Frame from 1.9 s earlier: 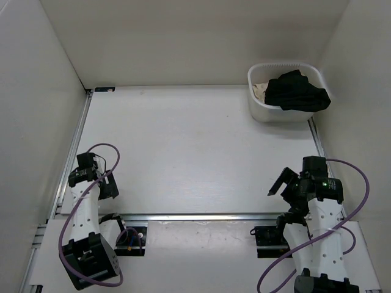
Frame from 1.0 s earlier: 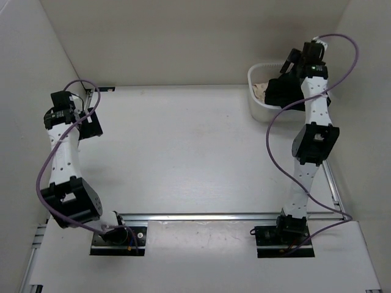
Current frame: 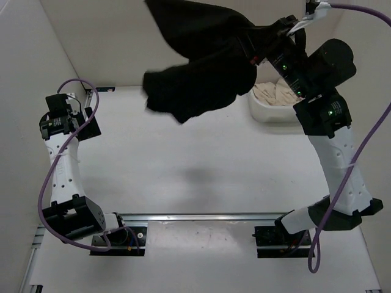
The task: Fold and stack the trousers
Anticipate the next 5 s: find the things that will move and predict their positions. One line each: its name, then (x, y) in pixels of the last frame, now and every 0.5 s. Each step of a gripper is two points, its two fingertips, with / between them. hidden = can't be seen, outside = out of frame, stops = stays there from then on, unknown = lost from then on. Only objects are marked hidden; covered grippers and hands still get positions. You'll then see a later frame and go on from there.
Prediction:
black trousers: (202, 61) (201, 123) (200, 151) (200, 150) (194, 145) (189, 148) (181, 149) (180, 159) (175, 162) stops
robot's left gripper: (75, 140)/(96, 133) (71, 140)/(93, 133) (119, 156)/(135, 156) (143, 152)/(158, 156) (144, 148)/(144, 148) (85, 130)/(85, 130) (48, 120)/(48, 120) (56, 143)/(56, 143) (49, 152)/(62, 148) (55, 173)/(73, 164) (78, 177)/(81, 175)
robot's right gripper: (234, 27)/(235, 26) (192, 114)/(210, 115) (220, 153)/(240, 155) (217, 179)/(234, 185) (244, 168)/(244, 168) (278, 150)/(278, 150) (292, 138)/(292, 138) (284, 162)/(284, 162) (268, 186)/(283, 200) (263, 192)/(271, 207) (269, 188)/(269, 188)

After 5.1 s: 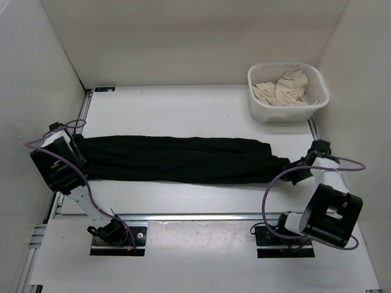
black trousers: (173, 159) (170, 158) (170, 167) (172, 168) (172, 169) (172, 169) (172, 169) (172, 169) (172, 168) (174, 167) (177, 163)
robot's left gripper: (80, 175)/(80, 175) (77, 191)/(80, 189) (61, 210)/(77, 199) (65, 207)/(82, 197) (67, 201)/(83, 191) (66, 198)/(83, 189) (68, 152)/(86, 145) (81, 155)/(98, 151) (76, 121)/(93, 116) (91, 129)/(97, 128) (89, 120)/(89, 120)
robot's right gripper: (277, 177)/(277, 177) (295, 168)/(295, 168) (295, 176)/(295, 176) (298, 186)/(304, 207) (280, 173)/(289, 179) (278, 210)/(278, 210) (290, 150)/(299, 159) (277, 140)/(287, 149) (283, 147)/(283, 147) (290, 142)/(290, 142) (292, 134)/(292, 134)

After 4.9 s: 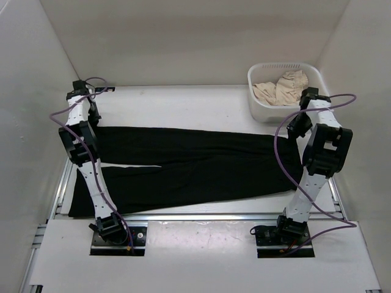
black trousers: (175, 167) (181, 154) (179, 153) (178, 154) (181, 148) (188, 151) (189, 151) (189, 151) (186, 152) (181, 164) (178, 168)
robot's left gripper: (95, 126)/(95, 126) (56, 118)/(56, 118) (59, 120)/(59, 120) (54, 123)/(54, 123) (78, 103)/(78, 103) (88, 102)/(88, 102) (77, 100)/(94, 96) (77, 130)/(97, 127) (81, 204)/(102, 201) (63, 195)/(84, 195) (66, 145)/(86, 141)
robot's right gripper: (290, 140)/(290, 140) (301, 133)/(301, 133) (298, 123)/(298, 123) (309, 146)/(309, 146) (299, 114)/(299, 114) (299, 119)/(299, 119) (297, 107)/(311, 117) (293, 137)/(305, 147) (294, 154)/(294, 154) (299, 188)/(303, 194) (304, 158)/(315, 171)

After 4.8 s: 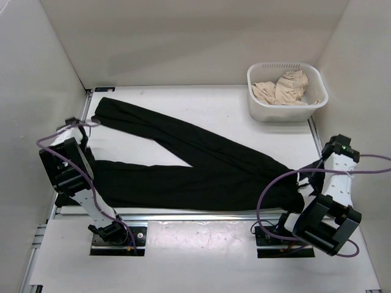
robot's left gripper: (66, 177)/(86, 174) (79, 128)/(97, 125) (101, 126)/(109, 126) (91, 154)/(91, 154) (81, 119)/(99, 114) (93, 123)/(107, 121) (80, 149)/(93, 147) (79, 128)/(95, 123) (90, 130)/(95, 128) (95, 132)/(95, 132) (93, 133)/(93, 133)
robot's right gripper: (302, 181)/(311, 194) (290, 146)/(303, 156) (278, 149)/(290, 160) (270, 142)/(283, 153) (263, 163)/(277, 176) (269, 158)/(277, 164) (277, 157)/(277, 157) (277, 157)/(277, 157) (274, 151)/(283, 157) (274, 151)/(287, 159) (280, 161)/(282, 162)

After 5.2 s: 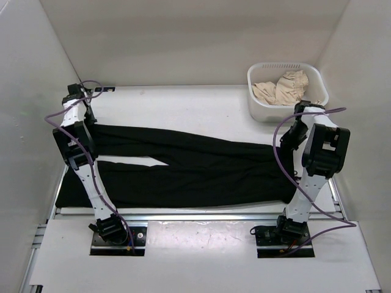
black trousers: (176, 169) (179, 170) (180, 170) (179, 170) (179, 170) (179, 170) (179, 170) (176, 163) (180, 175) (181, 178) (181, 179)
robot's left gripper: (90, 129)/(90, 129) (73, 111)/(73, 111) (57, 128)/(57, 128) (80, 132)/(90, 129) (80, 140)/(94, 137) (81, 135)/(94, 131) (89, 137)/(89, 137) (67, 115)/(67, 115) (54, 152)/(54, 152) (52, 177)/(52, 177) (60, 202)/(60, 202)
robot's right gripper: (282, 155)/(282, 155) (289, 148)/(289, 148) (288, 149)/(288, 149) (280, 156)/(280, 156) (285, 152)/(285, 152) (291, 152)/(291, 152) (291, 151)/(291, 151) (295, 141)/(295, 141) (301, 148)/(301, 148) (297, 161)/(297, 161) (297, 179)/(300, 182)

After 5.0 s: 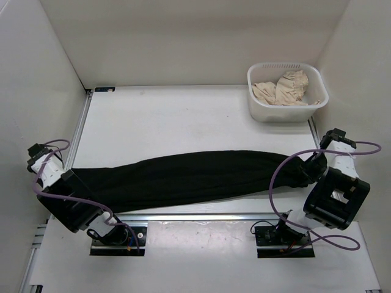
black trousers: (181, 179) (181, 179) (183, 177) (186, 163) (188, 160) (188, 160) (188, 163) (168, 166) (161, 167) stops
robot's left gripper: (60, 203)/(60, 203) (48, 203)/(62, 195) (81, 192)/(91, 189) (87, 169)/(96, 168) (87, 169)/(96, 168) (87, 170)/(96, 169) (96, 171)/(107, 172) (97, 169)/(108, 171) (97, 169)/(108, 171) (98, 165)/(111, 168) (99, 155)/(114, 156)
robot's right gripper: (296, 178)/(302, 184) (299, 166)/(314, 177) (271, 175)/(271, 175) (270, 159)/(271, 160) (286, 148)/(298, 165) (283, 151)/(286, 162) (300, 153)/(301, 154) (197, 148)/(199, 148) (164, 162)/(175, 157) (164, 157)/(174, 150) (170, 173)/(182, 161)

